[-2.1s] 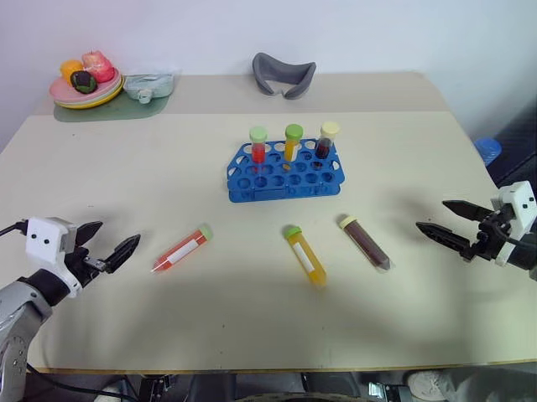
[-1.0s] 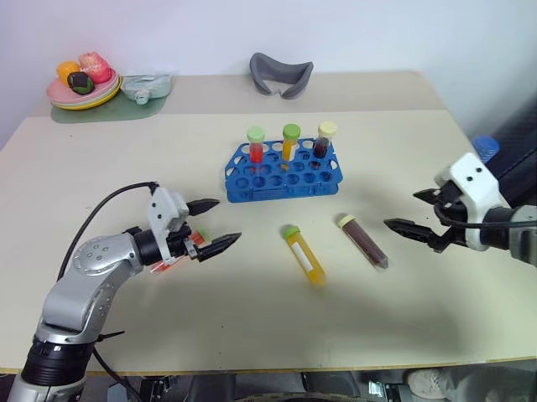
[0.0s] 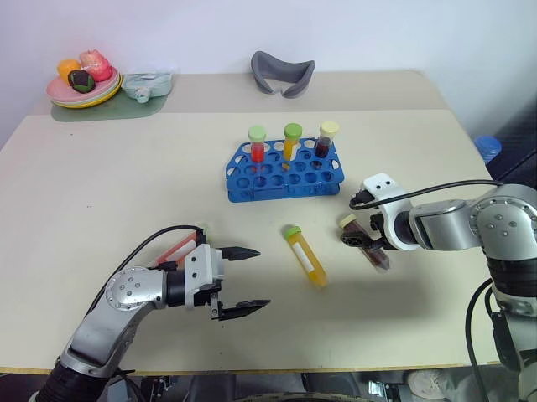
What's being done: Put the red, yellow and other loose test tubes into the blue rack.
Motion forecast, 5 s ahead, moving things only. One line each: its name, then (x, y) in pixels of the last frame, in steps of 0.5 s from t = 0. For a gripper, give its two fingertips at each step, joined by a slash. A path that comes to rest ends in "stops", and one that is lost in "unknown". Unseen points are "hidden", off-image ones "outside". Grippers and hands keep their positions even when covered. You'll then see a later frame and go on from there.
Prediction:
dark brown test tube with cream cap: (365, 243) (365, 243) (365, 243) (324, 161) (330, 141) (332, 147) (331, 151) (327, 156) (327, 164) stops
left gripper: (261, 254)/(271, 301) (257, 260)/(267, 308) (257, 255)/(267, 302) (242, 219)/(260, 257) (244, 204)/(268, 239) (244, 204)/(268, 238) (242, 203)/(265, 238) (240, 205)/(263, 239) (232, 209)/(255, 243) (223, 215)/(245, 250) (222, 224)/(240, 261)
right gripper: (366, 205)/(341, 238) (364, 214)/(344, 237) (363, 224)/(350, 237) (327, 140)/(308, 153) (340, 124)/(320, 126) (345, 131)/(324, 133) (344, 136)/(323, 137) (347, 131)/(320, 136) (369, 115)/(326, 129) (350, 155)/(313, 176) (323, 196)/(293, 220)

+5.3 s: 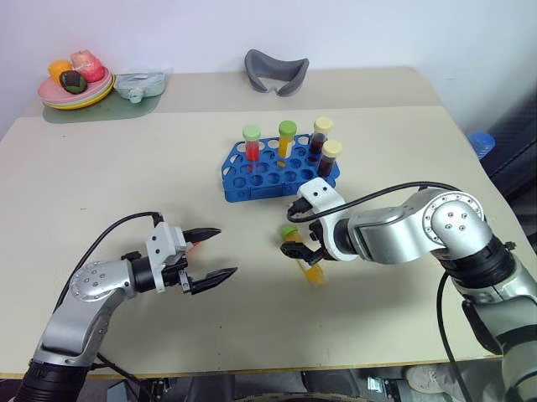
yellow test tube with green cap: (304, 255) (311, 252) (319, 247) (321, 236) (309, 202) (296, 168) (290, 150) (293, 163) stops
left gripper: (222, 230)/(237, 268) (225, 229)/(241, 267) (226, 228)/(242, 265) (227, 225)/(243, 262) (223, 215)/(243, 249) (219, 205)/(243, 236) (218, 198)/(244, 226) (218, 197)/(244, 225) (186, 185)/(215, 211) (181, 181)/(207, 216) (178, 207)/(201, 243)
right gripper: (307, 220)/(281, 247) (313, 226)/(291, 246) (318, 227)/(300, 242) (319, 218)/(303, 230) (312, 184)/(294, 192) (305, 149)/(285, 154) (302, 132)/(280, 135) (307, 130)/(275, 139) (311, 93)/(270, 122) (297, 160)/(276, 203) (288, 200)/(278, 246)

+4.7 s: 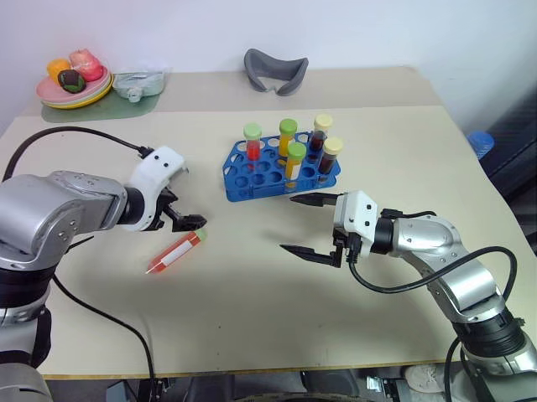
red test tube with pale green cap: (179, 250) (178, 248) (176, 244) (177, 223) (200, 144) (263, 152) (267, 157) (270, 159) (268, 164) (266, 168) (267, 171)
left gripper: (182, 181)/(206, 221) (178, 218)/(198, 249) (179, 228)/(192, 242) (179, 206)/(192, 218) (198, 121)/(216, 132) (260, 133)/(277, 141) (262, 139)/(280, 148) (259, 143)/(279, 151) (227, 152)/(251, 167) (195, 162)/(224, 182) (162, 189)/(193, 211)
right gripper: (289, 199)/(279, 245) (287, 200)/(276, 246) (284, 199)/(273, 246) (285, 198)/(273, 244) (302, 190)/(285, 230) (326, 188)/(302, 221) (335, 192)/(310, 223) (338, 193)/(313, 223) (349, 195)/(324, 225) (361, 197)/(336, 227) (378, 199)/(352, 229)

